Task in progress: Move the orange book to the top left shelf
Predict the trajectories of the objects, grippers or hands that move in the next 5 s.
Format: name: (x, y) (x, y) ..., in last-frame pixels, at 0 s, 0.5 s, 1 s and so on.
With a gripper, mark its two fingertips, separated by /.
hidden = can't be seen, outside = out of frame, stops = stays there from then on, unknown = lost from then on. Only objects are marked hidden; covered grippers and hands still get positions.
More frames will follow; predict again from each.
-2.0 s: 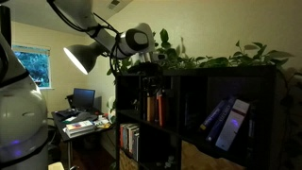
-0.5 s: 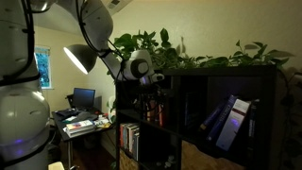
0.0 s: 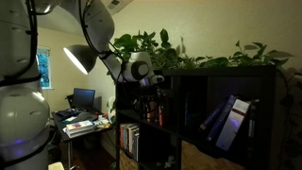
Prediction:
orange book: (164, 110) (164, 110) (164, 110) (164, 110) (164, 110) (163, 110) (163, 111) (162, 113) (161, 115) stops
black robot gripper: (151, 107)/(165, 109) (152, 106)/(166, 107) (154, 104)/(166, 106) (155, 103)/(168, 105) (157, 103)/(168, 104) (160, 102)/(165, 103) (160, 102)/(163, 103) (158, 103)/(162, 104) (156, 104)/(160, 105) stops

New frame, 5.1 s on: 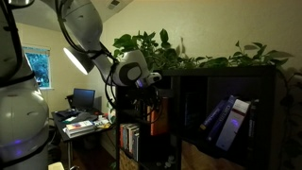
orange book: (159, 116) (160, 114) (167, 109) (172, 111) (176, 111) (181, 112) (185, 112) (187, 114) (187, 113) (188, 115) (189, 115)
black robot gripper: (154, 105)/(158, 106) (155, 102)/(159, 103) (161, 97)/(166, 98) (166, 98)/(171, 99) (170, 99)/(175, 100) (176, 99)/(181, 100) (182, 100)/(187, 101) (184, 101)/(189, 102) (185, 101)/(190, 102) (186, 102)/(191, 103) (187, 103)/(191, 104)

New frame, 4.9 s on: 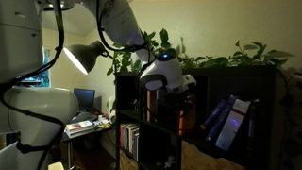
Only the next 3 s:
orange book: (189, 115) (190, 116) (192, 116) (193, 117) stops
black robot gripper: (186, 103)/(191, 104) (188, 103)/(193, 104) (189, 104)/(195, 105) (189, 104)/(199, 106) (188, 105)/(203, 107) (189, 101)/(205, 103) (189, 95)/(206, 98)

